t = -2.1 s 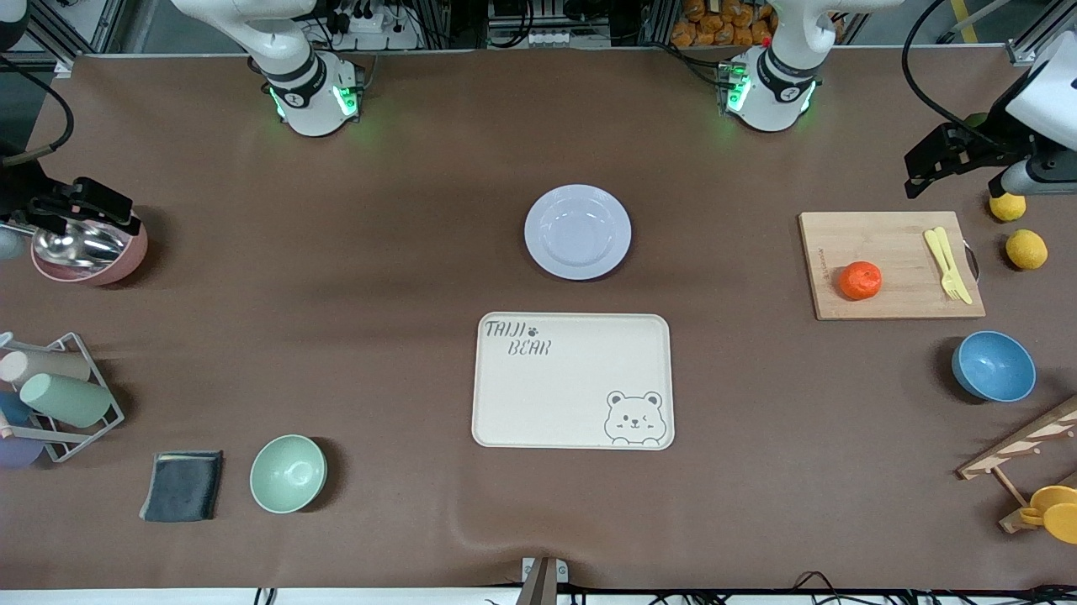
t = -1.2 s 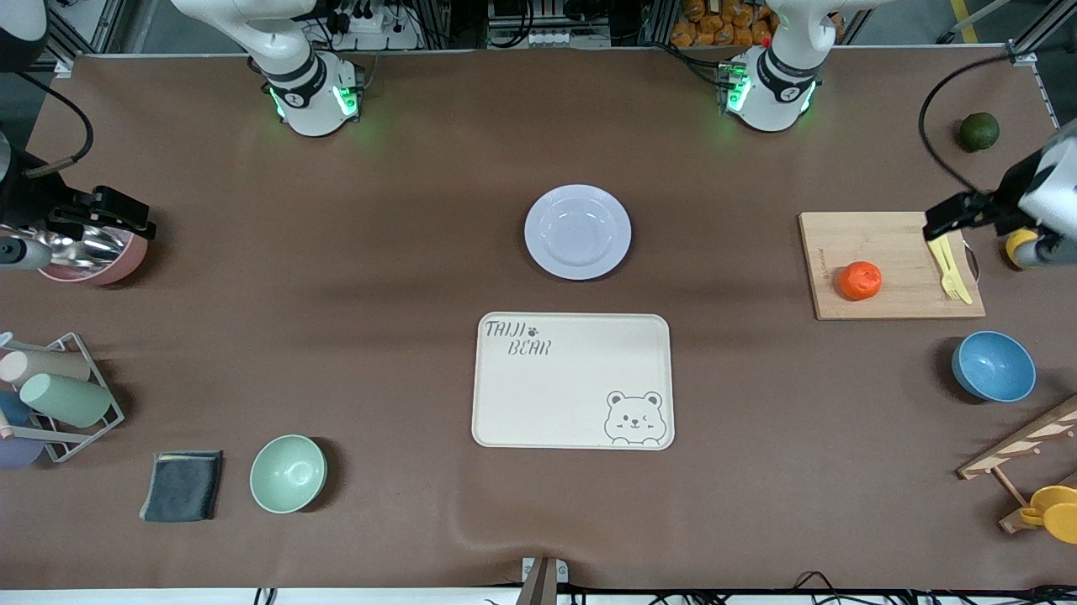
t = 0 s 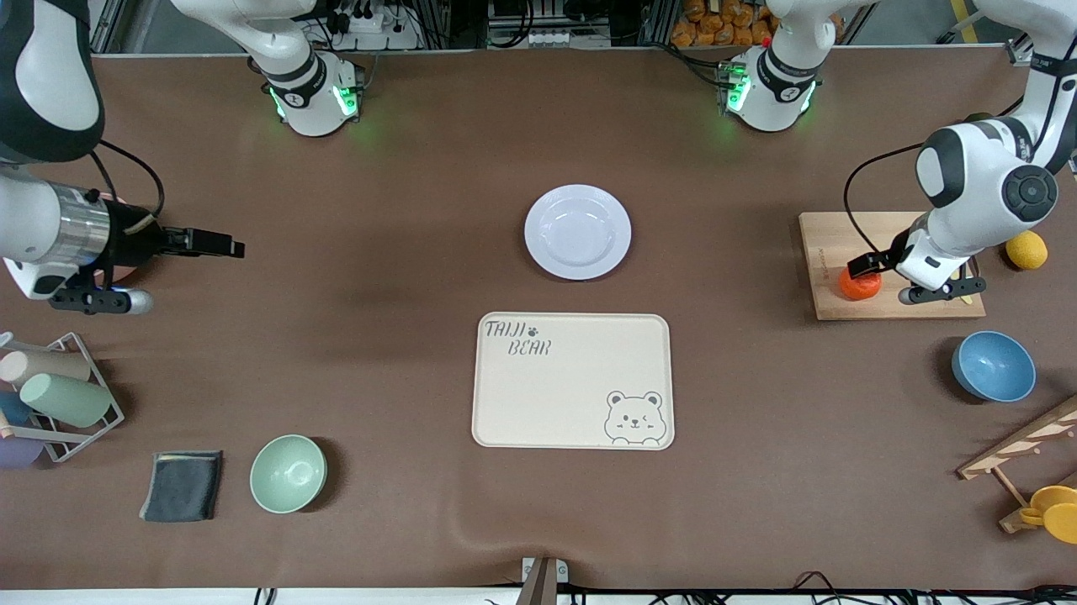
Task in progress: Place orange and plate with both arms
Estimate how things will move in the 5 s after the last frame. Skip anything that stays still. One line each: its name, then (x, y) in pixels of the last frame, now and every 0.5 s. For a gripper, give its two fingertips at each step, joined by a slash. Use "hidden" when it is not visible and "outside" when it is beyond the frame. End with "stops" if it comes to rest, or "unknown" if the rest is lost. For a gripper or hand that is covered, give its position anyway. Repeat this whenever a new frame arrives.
orange: (860, 281) (859, 281) (859, 284) (836, 284) (763, 275) (649, 239) (582, 229) (569, 237) stops
robot's left gripper: (854, 275)/(897, 267) (845, 284)/(887, 277) (838, 289)/(876, 282) (843, 297)/(876, 293) (752, 282)/(787, 276) (618, 240)/(650, 229) (581, 234)/(609, 221) (555, 248)/(581, 232) (565, 261)/(600, 240) (600, 276)/(644, 255) (670, 319)/(722, 302)
robot's right gripper: (193, 250)/(241, 251) (238, 260)/(277, 263) (272, 264)/(304, 270) (312, 270)/(339, 279) (343, 270)/(366, 280) (364, 272)/(382, 275) (399, 272)/(414, 270) (426, 267)/(442, 262) (451, 257)/(467, 249) (474, 251)/(487, 241) (497, 244)/(510, 234)

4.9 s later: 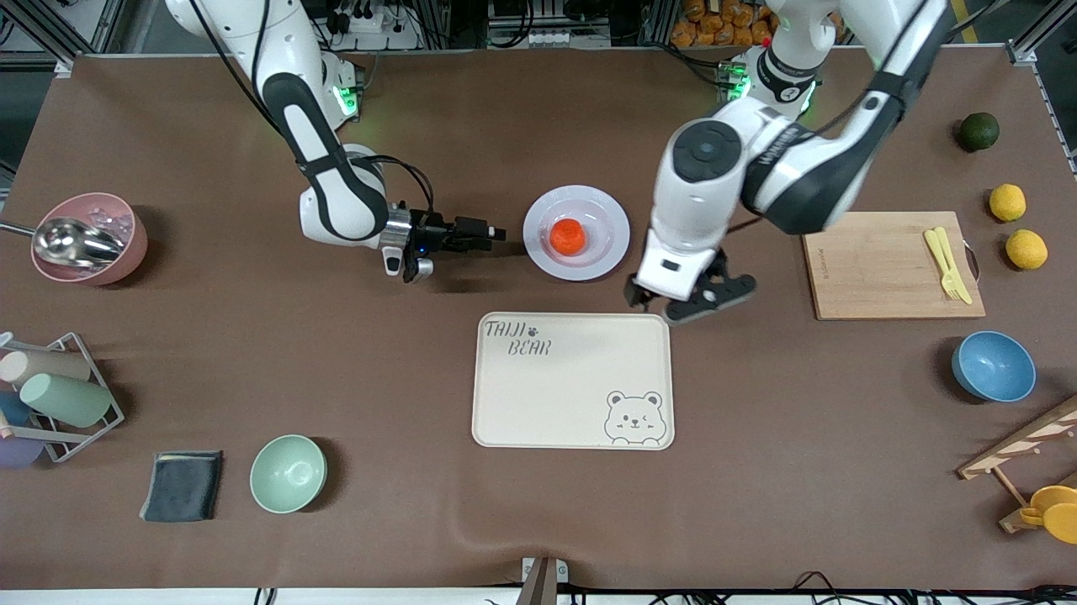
orange: (567, 237) (567, 237) (567, 237) (567, 237) (568, 237) (575, 241) (581, 258) (581, 284) (581, 311) (568, 354) (560, 380)
white round plate: (577, 232) (577, 232) (577, 232) (577, 232) (578, 232) (584, 234) (588, 249) (590, 275) (592, 301) (579, 345) (570, 372)
robot's left gripper: (647, 308)/(698, 289) (721, 339)/(777, 322) (752, 346)/(810, 327) (754, 340)/(812, 320) (808, 305)/(871, 291) (872, 259)/(941, 247) (909, 254)/(980, 242) (920, 245)/(992, 234) (923, 241)/(995, 229) (930, 235)/(1002, 223) (935, 229)/(1008, 216)
robot's right gripper: (493, 245)/(506, 235) (510, 238)/(523, 229) (520, 236)/(533, 228) (526, 235)/(538, 229) (536, 230)/(546, 225) (545, 228)/(546, 227) (553, 234)/(554, 233) (565, 233)/(566, 232) (551, 283)/(551, 283) (540, 337)/(540, 337) (532, 352)/(532, 353)

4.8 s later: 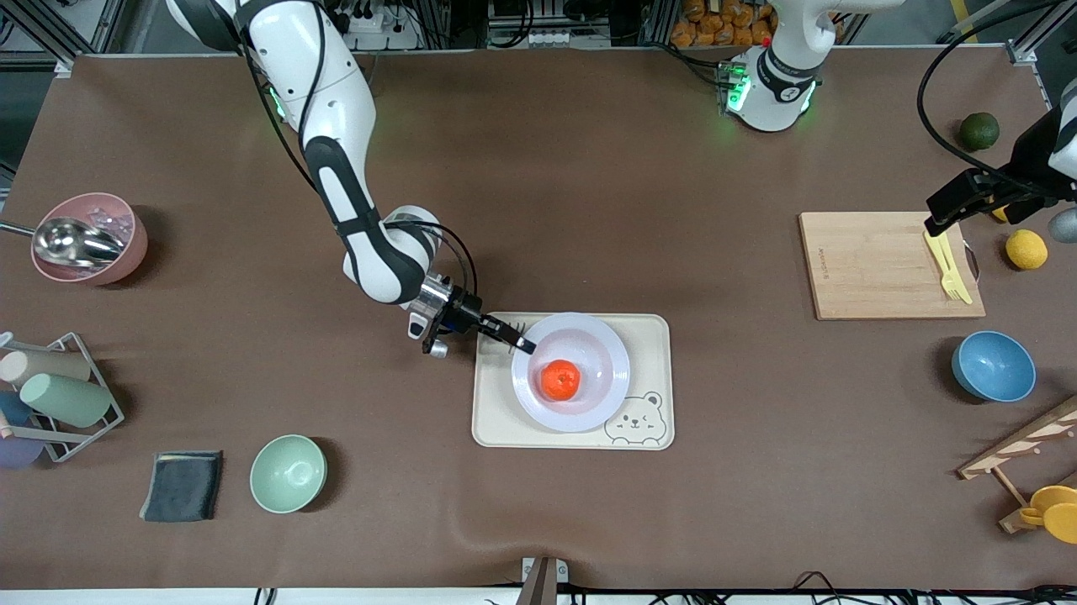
robot's left gripper: (932, 231)/(1004, 219) (927, 223)/(999, 210) (926, 224)/(997, 211) (926, 223)/(998, 210) (927, 215)/(1000, 203) (932, 204)/(1006, 193) (924, 203)/(996, 193) (924, 201)/(996, 192) (929, 195)/(1002, 185) (942, 178)/(1016, 169) (941, 176)/(1015, 167)
robot's right gripper: (534, 349)/(534, 349) (534, 352)/(535, 352) (529, 351)/(535, 353) (522, 348)/(532, 351) (518, 345)/(529, 351) (517, 340)/(529, 349) (494, 333)/(511, 345) (438, 318)/(464, 330) (392, 311)/(425, 327) (329, 316)/(364, 332) (258, 312)/(296, 325)

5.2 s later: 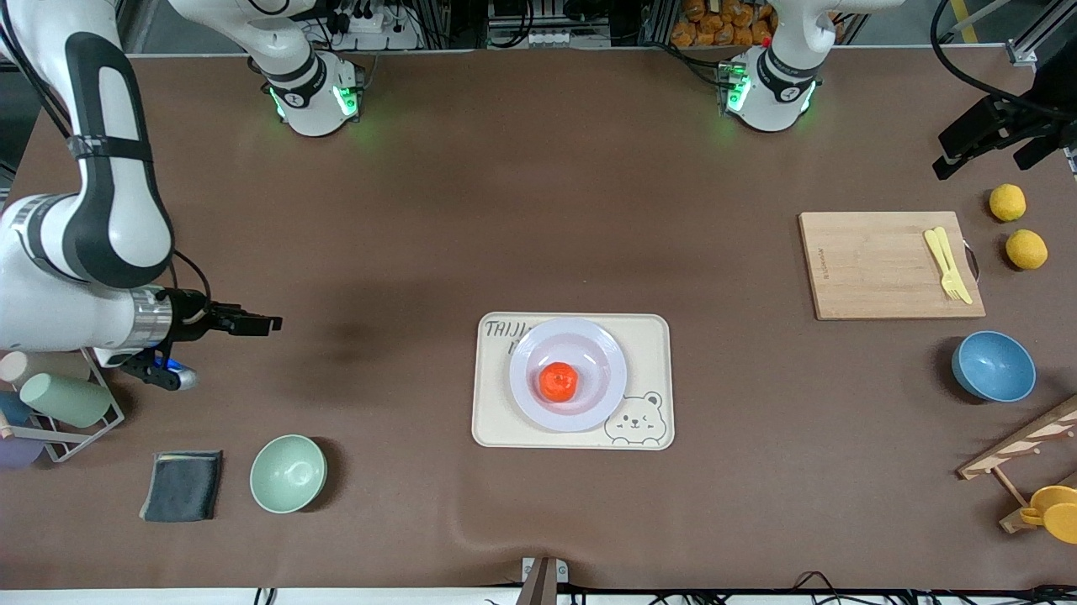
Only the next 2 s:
robot's right gripper: (239, 310)/(278, 323) (210, 307)/(251, 315) (157, 279)/(207, 284) (110, 249)/(169, 252) (90, 223)/(158, 226)

